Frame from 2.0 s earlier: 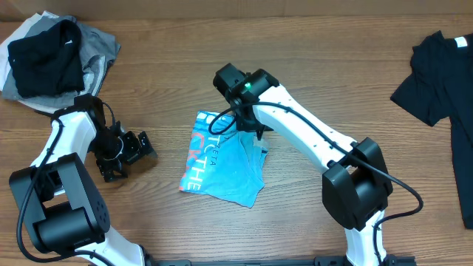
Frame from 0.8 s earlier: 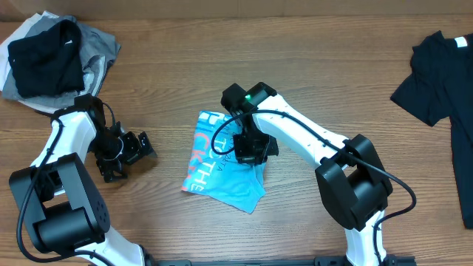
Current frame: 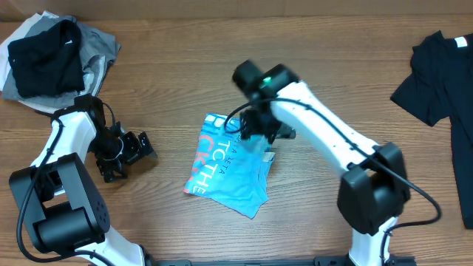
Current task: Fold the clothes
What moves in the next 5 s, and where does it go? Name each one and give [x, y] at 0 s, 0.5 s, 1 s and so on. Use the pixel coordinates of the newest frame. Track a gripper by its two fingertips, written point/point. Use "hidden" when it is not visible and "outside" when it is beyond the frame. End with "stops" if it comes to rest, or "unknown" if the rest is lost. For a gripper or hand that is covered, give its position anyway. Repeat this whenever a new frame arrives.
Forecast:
light blue printed T-shirt: [230, 164] [230, 164] [230, 164] [230, 164] [229, 163] [220, 156] [210, 149] [206, 146] [208, 146] [217, 143] [222, 140]
robot's left gripper: [129, 176]/[157, 156] [180, 149]/[180, 149] [230, 132]/[230, 132] [226, 137]/[226, 137] [217, 137]/[218, 137] [194, 129]/[194, 129] [184, 129]/[184, 129] [184, 129]/[184, 129] [183, 129]/[183, 129] [150, 133]/[150, 133] [169, 127]/[170, 127]
robot's right gripper: [252, 136]/[281, 135] [257, 128]/[257, 128] [266, 135]/[266, 135] [254, 146]/[255, 146] [263, 143]/[263, 143] [257, 140]/[257, 140] [236, 103]/[236, 103] [210, 121]/[210, 121] [222, 125]/[222, 125] [246, 118]/[246, 118] [261, 118]/[261, 118]

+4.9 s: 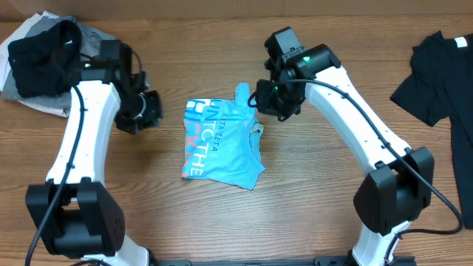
light blue printed T-shirt: [222, 140] [222, 140] [222, 140] [219, 144] [217, 146] [217, 146] [217, 146] [227, 147] [238, 147] [243, 147] [245, 147]
robot's left gripper: [159, 124]/[159, 124] [196, 151]/[196, 151] [201, 159]/[201, 159] [191, 166]/[192, 166] [191, 166]/[191, 166] [191, 166]/[191, 166] [187, 168]/[187, 168] [155, 179]/[155, 179] [166, 165]/[178, 159] [194, 166]/[221, 157] [207, 156]/[228, 144]
robot's right gripper: [260, 113]/[263, 113] [238, 140]/[238, 140] [243, 157]/[243, 157] [261, 156]/[261, 156] [243, 145]/[243, 145] [223, 160]/[223, 160] [234, 163]/[234, 163] [242, 160]/[242, 160] [239, 134]/[269, 140] [266, 102]/[295, 112] [282, 101]/[311, 112]

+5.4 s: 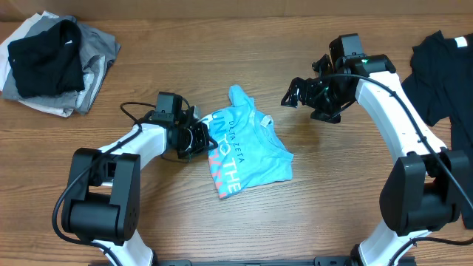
light blue printed T-shirt: [247, 146] [215, 108] [153, 72] [112, 63] [71, 55] [64, 60] [60, 64] stops
robot's left gripper: [214, 145]/[214, 145] [185, 98]/[185, 98] [126, 60]/[126, 60] [67, 34]/[67, 34] [34, 44]/[35, 44] [24, 72]/[29, 70] outside/[13, 88] [9, 32]/[9, 32] [59, 68]/[59, 67] [45, 53]/[45, 53] [36, 42]/[37, 42]
robot's right gripper: [282, 105]/[311, 116] [287, 118]/[317, 129] [289, 122]/[317, 131] [290, 125]/[317, 135] [291, 127]/[318, 138] [292, 131]/[319, 141] [292, 132]/[319, 142] [292, 130]/[318, 140] [294, 132]/[317, 140] stops

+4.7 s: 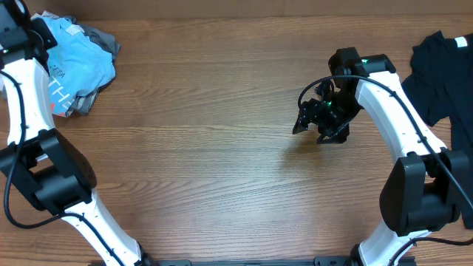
robot's left gripper: [28, 34]/[28, 34] [46, 60]/[54, 57] [17, 43]/[43, 29] [9, 26]/[55, 7] [65, 120]/[112, 109] [120, 225]/[182, 240] [143, 244]/outside [147, 245]/outside [142, 243]/outside stops
robot's right gripper: [294, 133]/[317, 142] [292, 134]/[320, 143] [288, 132]/[320, 143] [295, 132]/[331, 136] [353, 196]/[396, 189] [376, 205]/[420, 201] [371, 184]/[415, 186] [380, 171]/[425, 175] [382, 173]/[427, 179] [382, 173]/[427, 179] [366, 156]/[410, 163]

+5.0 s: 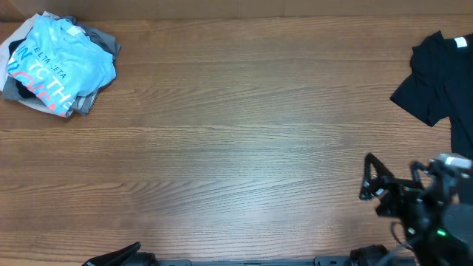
robot's left gripper: [141, 243]/outside [141, 243]/outside [141, 243]/outside [141, 243]/outside [141, 243]/outside [141, 243]/outside [142, 248]/outside [132, 199]/[179, 223] [137, 157]/[177, 165] [121, 156]/[158, 151] [125, 152]/[165, 152]
robot's right gripper: [366, 156]/[410, 163] [338, 147]/[373, 148] [348, 148]/[383, 151] stops

